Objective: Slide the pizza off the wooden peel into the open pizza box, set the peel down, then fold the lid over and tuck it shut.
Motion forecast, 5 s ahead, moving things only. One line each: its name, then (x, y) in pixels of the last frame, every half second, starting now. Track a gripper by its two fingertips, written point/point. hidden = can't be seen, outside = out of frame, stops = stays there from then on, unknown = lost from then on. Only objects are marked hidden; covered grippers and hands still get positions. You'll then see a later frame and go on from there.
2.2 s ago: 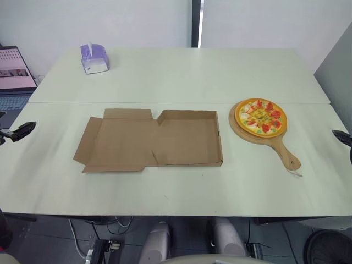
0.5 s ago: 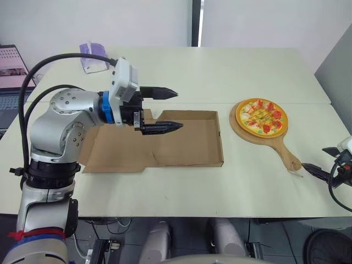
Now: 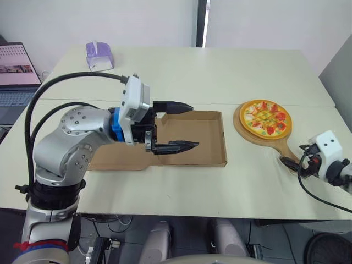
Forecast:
toy pizza: (265, 119) (265, 119) (266, 116) (244, 93) (226, 93) (211, 101) (197, 113) (193, 137) (193, 140) stops
wooden pizza peel: (265, 130) (265, 130) (265, 128) (244, 102) (228, 94) (214, 92) (203, 89) (209, 79) (240, 55) (280, 111) (280, 134)
left gripper: (194, 108)/(199, 144) (200, 113)/(205, 150) (200, 112)/(204, 147) (178, 94)/(189, 124) (161, 93)/(172, 121) (146, 96)/(155, 124) (134, 98)/(142, 126) (136, 97)/(145, 125) (157, 94)/(164, 124) (196, 79)/(203, 112) (202, 87)/(208, 119)
right gripper: (299, 146)/(279, 157) (287, 145)/(273, 153) (285, 144)/(276, 149) (271, 118)/(262, 126) (258, 109)/(250, 118) (246, 105)/(239, 116) (237, 102)/(231, 114) (244, 93)/(236, 104) (272, 75)/(261, 86) (303, 132)/(292, 137) (304, 146)/(290, 151)

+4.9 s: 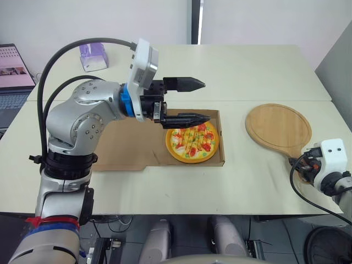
cardboard pizza box: (150, 140) (150, 140) (151, 139) (152, 138) (153, 138) (153, 138) (153, 138) (152, 137) (151, 136) (150, 135) (149, 118)
left gripper: (206, 85)/(211, 118) (186, 94)/(196, 122) (145, 124)/(149, 150) (103, 155)/(103, 178) (88, 164)/(86, 186) (90, 160)/(89, 179) (92, 156)/(92, 172) (94, 157)/(94, 167) (96, 157)/(96, 162) (95, 156)/(95, 160) (93, 119)/(94, 122)
right gripper: (300, 155)/(288, 158) (322, 110)/(295, 119) (266, 105)/(249, 123) (210, 100)/(202, 126) (189, 99)/(184, 128) (189, 100)/(185, 129) (190, 101)/(185, 130) (189, 101)/(185, 130) (189, 101)/(184, 131) (195, 102)/(189, 130) (224, 91)/(222, 96)

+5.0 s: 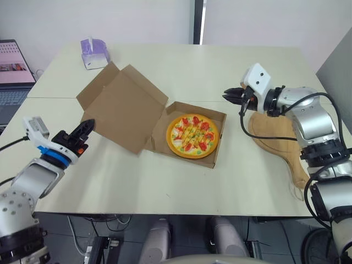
toy pizza: (193, 136) (189, 132) (184, 129) (177, 130) (172, 130) (171, 131) stops
cardboard pizza box: (149, 118) (156, 109) (162, 103) (167, 101) (171, 100) (171, 102) stops
left gripper: (93, 119)/(94, 122) (103, 99)/(104, 101) (114, 83)/(114, 85) (125, 72)/(126, 74) (135, 63)/(135, 66) (135, 64)/(135, 67) (134, 66)/(134, 68) (135, 67)/(135, 69) (136, 67)/(136, 69) (135, 68)/(135, 71) (135, 69)/(135, 72)
right gripper: (224, 91)/(222, 96) (224, 103)/(222, 106) (221, 116)/(219, 118) (213, 128)/(213, 131) (209, 134)/(207, 137) (216, 111)/(207, 118) (223, 88)/(207, 100) (222, 73)/(207, 84) (209, 73)/(207, 74) stops

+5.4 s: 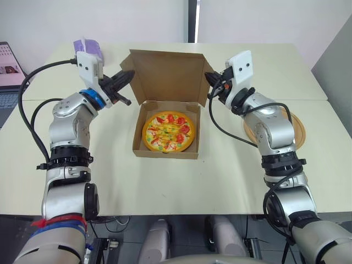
cardboard pizza box: (169, 103) (165, 108) (162, 115) (162, 126) (161, 129) stops
left gripper: (134, 70)/(134, 73) (130, 78)/(131, 80) (127, 87)/(128, 90) (125, 103)/(127, 106) (124, 108)/(127, 111) (124, 108)/(127, 111) (122, 112)/(126, 118) (121, 119)/(129, 134) (105, 131)/(124, 144) (120, 112)/(125, 116) (135, 124)/(136, 127)
right gripper: (206, 72)/(205, 74) (201, 78)/(199, 80) (196, 86)/(194, 88) (194, 102)/(192, 104) (196, 114)/(192, 121) (209, 104)/(199, 120) (208, 83)/(202, 90) (191, 106)/(189, 109) (185, 119)/(185, 121) (185, 122)/(185, 124) (187, 125)/(186, 129)

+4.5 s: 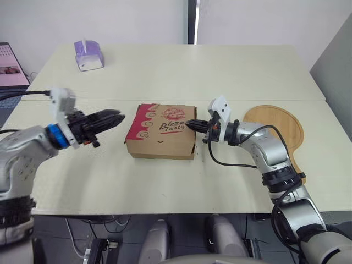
left gripper: (120, 112)/(125, 116) (135, 124)/(136, 127) (135, 119)/(135, 121) (139, 122)/(140, 124) (144, 124)/(144, 127) (145, 126)/(145, 128) (145, 126)/(145, 128) (146, 126)/(146, 128) (147, 126)/(147, 128) (139, 127)/(139, 129) (129, 132)/(129, 134)
right gripper: (185, 122)/(185, 124) (187, 125)/(186, 129) (191, 120)/(186, 142) (189, 122)/(185, 149) (188, 120)/(184, 148) (196, 119)/(190, 143) (198, 136)/(197, 142) (192, 140)/(192, 142) (193, 135)/(193, 137) (186, 132)/(186, 134) (186, 134)/(186, 136)

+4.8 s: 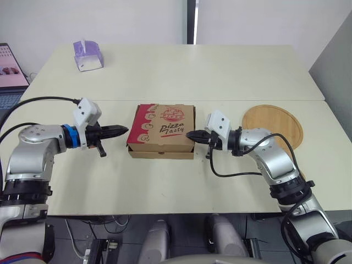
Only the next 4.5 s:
cardboard pizza box: (162, 132) (162, 132) (162, 132) (162, 132) (162, 132) (163, 133) (163, 133) (168, 137) (178, 146) (182, 149)
left gripper: (128, 129)/(128, 130) (130, 136)/(130, 139) (127, 138)/(127, 140) (132, 138)/(132, 140) (137, 139)/(137, 141) (135, 138)/(135, 140) (134, 137)/(133, 140) (137, 141)/(137, 144) (146, 152)/(146, 154) (150, 155)/(150, 157)
right gripper: (186, 134)/(186, 136) (185, 134)/(185, 136) (185, 134)/(185, 136) (184, 136)/(184, 138) (186, 138)/(186, 139) (189, 137)/(189, 138) (192, 135)/(192, 138) (199, 138)/(199, 141) (209, 147)/(209, 149) (214, 151)/(214, 154)

